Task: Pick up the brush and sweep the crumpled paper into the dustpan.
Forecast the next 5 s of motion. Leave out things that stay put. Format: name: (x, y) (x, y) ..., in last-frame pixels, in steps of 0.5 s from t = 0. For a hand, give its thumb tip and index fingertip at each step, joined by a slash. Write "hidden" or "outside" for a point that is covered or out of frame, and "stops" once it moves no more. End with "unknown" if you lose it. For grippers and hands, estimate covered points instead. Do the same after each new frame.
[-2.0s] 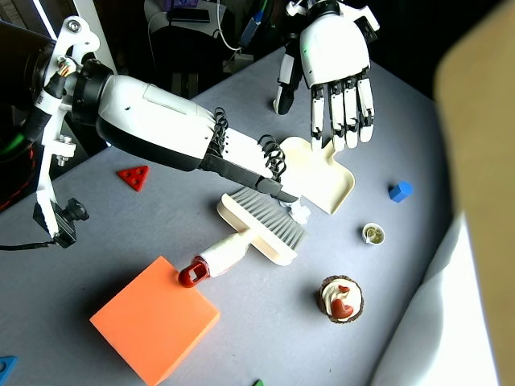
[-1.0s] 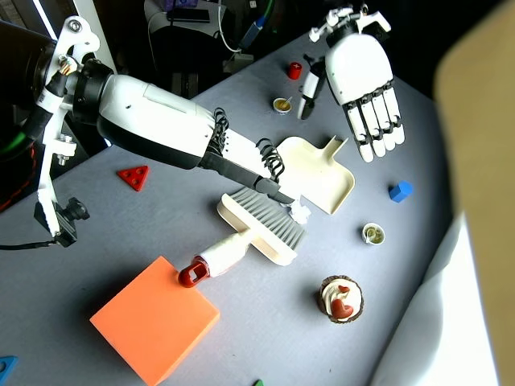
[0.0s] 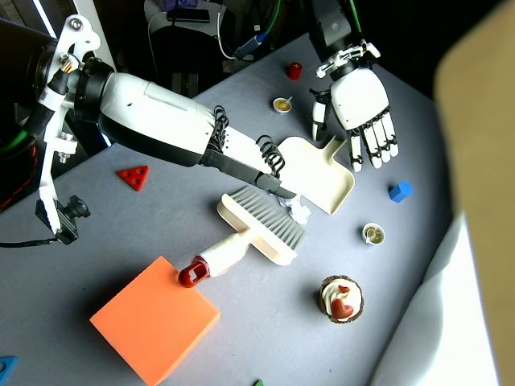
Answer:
cream brush with red-tipped handle: (248, 236) (248, 236) (248, 236) (248, 236) (248, 236) (248, 236) (248, 236) (248, 236) (248, 236) (246, 229) (252, 211)
cream dustpan: (313, 172) (311, 170) (306, 169) (307, 172) (310, 176) (309, 185) (310, 190) (312, 192) (312, 193) stops
left robot hand: (181, 154)/(295, 196) (179, 157)/(293, 199) (179, 158)/(295, 197) (186, 185)/(282, 184) (159, 194)/(256, 179) (163, 212)/(236, 221) (175, 232)/(239, 257) (191, 253)/(257, 289) (201, 262)/(266, 305) (208, 266)/(240, 293) (225, 259)/(231, 259)
right robot hand: (316, 140)/(357, 170) (328, 138)/(348, 151) (327, 138)/(345, 152) (334, 140)/(352, 154) (339, 142)/(358, 158) (340, 152)/(359, 168) (342, 157)/(361, 173) (346, 159)/(363, 175) (347, 159)/(365, 175) stops

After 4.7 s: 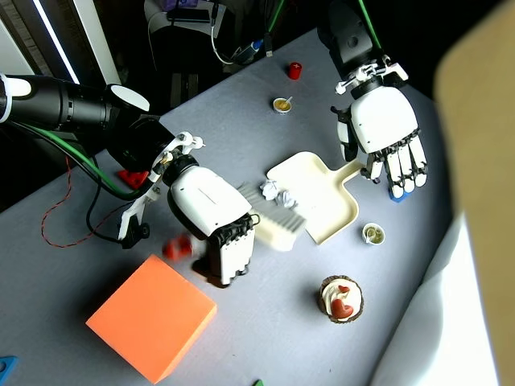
cream brush with red-tipped handle: (245, 224) (256, 202) (268, 180) (271, 174) (259, 190) (266, 186) (277, 181) (290, 180) (304, 176) (311, 171) (311, 172)
left robot hand: (211, 269)/(221, 285) (234, 253)/(237, 242) (257, 238)/(252, 199) (259, 230)/(254, 173) (232, 233)/(237, 173) (247, 223)/(255, 170) (266, 214)/(273, 170) (274, 217)/(278, 179) (286, 220)/(288, 181) (296, 214)/(297, 173) (299, 213)/(302, 168)

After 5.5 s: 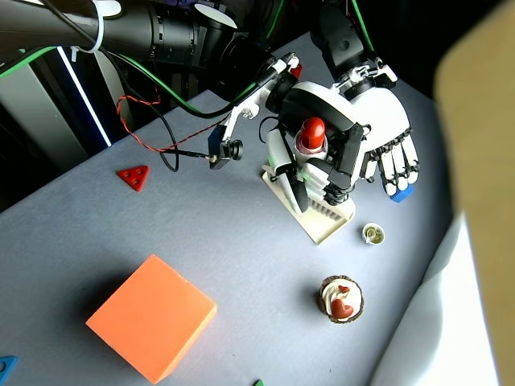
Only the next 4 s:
cream brush with red-tipped handle: (311, 173) (313, 171) (315, 165) (276, 190) (255, 212) (256, 229) (251, 256) stops
left robot hand: (302, 211)/(307, 164) (298, 211)/(299, 171) (299, 213)/(295, 170) (257, 239)/(252, 203) (237, 256)/(225, 230) (246, 249)/(282, 247) (253, 236)/(376, 270) (247, 212)/(357, 254) (239, 210)/(299, 232)
right robot hand: (343, 160)/(363, 176) (343, 160)/(363, 176) (344, 161)/(364, 176) (344, 161)/(364, 176) (339, 162)/(371, 189) (334, 164)/(375, 198) (333, 165)/(375, 199) (335, 161)/(381, 195) (331, 156)/(401, 193)

